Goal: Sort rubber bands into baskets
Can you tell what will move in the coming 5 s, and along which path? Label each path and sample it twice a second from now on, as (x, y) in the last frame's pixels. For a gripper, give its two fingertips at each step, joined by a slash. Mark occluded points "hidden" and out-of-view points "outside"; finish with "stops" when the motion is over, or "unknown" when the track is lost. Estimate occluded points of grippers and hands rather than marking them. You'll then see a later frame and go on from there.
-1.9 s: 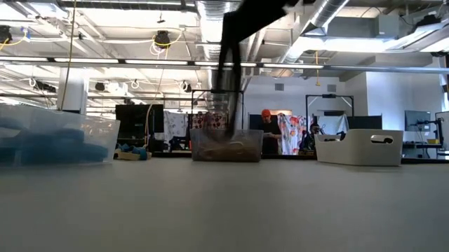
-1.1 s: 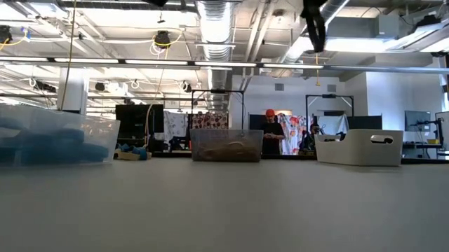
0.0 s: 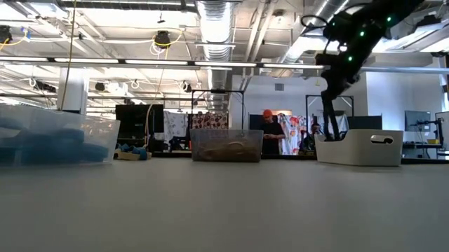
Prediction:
black rubber band: (331, 120) (333, 123) (339, 129) hidden hidden hidden hidden hidden hidden hidden hidden
robot's right gripper: (324, 103)/(324, 103) (334, 110)/(334, 110) (353, 131)/(353, 131) (363, 131)/(363, 131) (364, 131)/(367, 130) (370, 125)/(376, 124) (360, 85)/(364, 90) (342, 52)/(341, 65) (327, 28)/(320, 46) (312, 47)/(302, 63) (302, 49)/(288, 67)

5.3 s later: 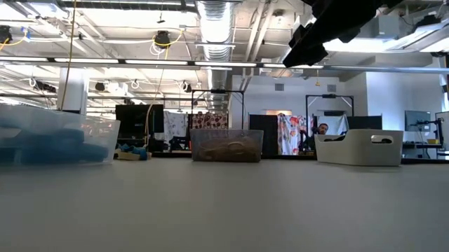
robot's left gripper: outside outside outside (148, 43)/(148, 43) (215, 23)/(215, 23) (200, 44)/(200, 44) (218, 28)/(218, 28) (260, 27)/(260, 27) (260, 34)/(260, 34) outside (300, 8)/(300, 8)
robot's right gripper: (302, 45)/(285, 65) (306, 67)/(289, 85) (313, 40)/(274, 59) outside/(249, 7) outside outside outside (291, 15)/(249, 35) (307, 12)/(271, 30) (307, 25)/(280, 37) (304, 20)/(273, 37)

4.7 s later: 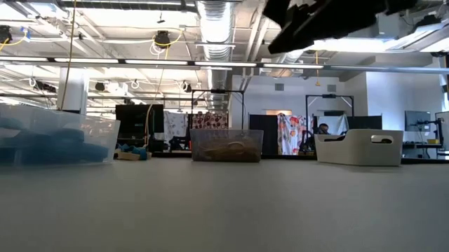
robot's left gripper: outside (305, 6)/(305, 6) outside (297, 3)/(299, 5) outside/(271, 6) (257, 47)/(260, 46) (266, 51)/(273, 46) (265, 53)/(272, 47) (263, 55)/(271, 48) (262, 58)/(269, 51) (261, 59)/(268, 54)
robot's right gripper: (296, 40)/(271, 50) (305, 17)/(273, 34) (292, 21)/(281, 27) (293, 44)/(292, 44) (314, 13)/(313, 13) (339, 3)/(339, 4) (337, 42)/(337, 42) (339, 90)/(340, 90) (343, 135)/(343, 135) (342, 143)/(346, 143) (339, 114)/(347, 114)

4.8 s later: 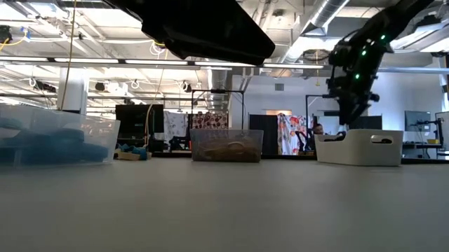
robot's left gripper: (261, 59)/(268, 53) (257, 66)/(263, 63) (256, 67)/(262, 63) (257, 67)/(262, 63) (257, 67)/(262, 64) (257, 66)/(263, 63) (226, 55)/(235, 64) (204, 78)/(209, 84) (149, 113)/(154, 116) (144, 133)/(148, 136) (129, 137)/(131, 140)
robot's right gripper: (340, 127)/(347, 126) (335, 98)/(341, 101) (337, 75)/(339, 82) (337, 61)/(335, 70) (331, 61)/(325, 71) (305, 75)/(298, 82) (278, 61)/(276, 69) (283, 92)/(284, 96) (285, 112)/(285, 114) (280, 107)/(280, 110) (262, 98)/(263, 100)

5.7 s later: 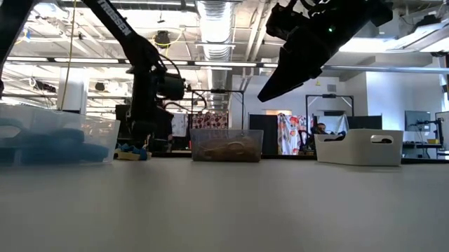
tan rubber band: (136, 153) (136, 153) (137, 135) (160, 90) (166, 64) (201, 63) (212, 103) (219, 130) (221, 137) (223, 144) (223, 144)
robot's left gripper: (133, 148)/(134, 152) (142, 148)/(142, 148) (137, 122)/(137, 122) (164, 72)/(164, 72) (167, 48)/(167, 48) (198, 45)/(198, 45) (216, 86)/(216, 86) (221, 110)/(221, 110) (217, 111)/(219, 113) (203, 77)/(206, 79) (174, 87)/(177, 89)
robot's right gripper: (258, 99)/(260, 100) (259, 99)/(260, 101) (267, 105)/(268, 106) (271, 104)/(271, 105) (270, 103)/(270, 105) (271, 104)/(272, 106) (280, 143)/(280, 140) (284, 152)/(284, 149) (285, 152)/(285, 149) (279, 152)/(278, 147) (262, 143)/(261, 139)

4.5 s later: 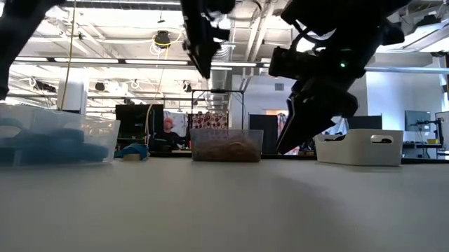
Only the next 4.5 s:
blue rubber band: (133, 151) (133, 151) (133, 151) (133, 151) (133, 151) (133, 151) (133, 151) (132, 150) (131, 130) (163, 107)
wide tan rubber band: (133, 157) (133, 157) (133, 157) (133, 157) (133, 157) (133, 157) (133, 157) (134, 155) (138, 150) (177, 130)
robot's left gripper: (203, 77)/(206, 79) (174, 87)/(177, 89) (141, 134)/(142, 137) (133, 143)/(134, 145) (124, 144)/(124, 144) (138, 131)/(138, 131) (131, 143)/(132, 146) (126, 151)/(125, 152) (133, 119)/(133, 119) (158, 88)/(158, 88)
robot's right gripper: (279, 152)/(278, 147) (262, 143)/(261, 139) (253, 139)/(253, 136) stops

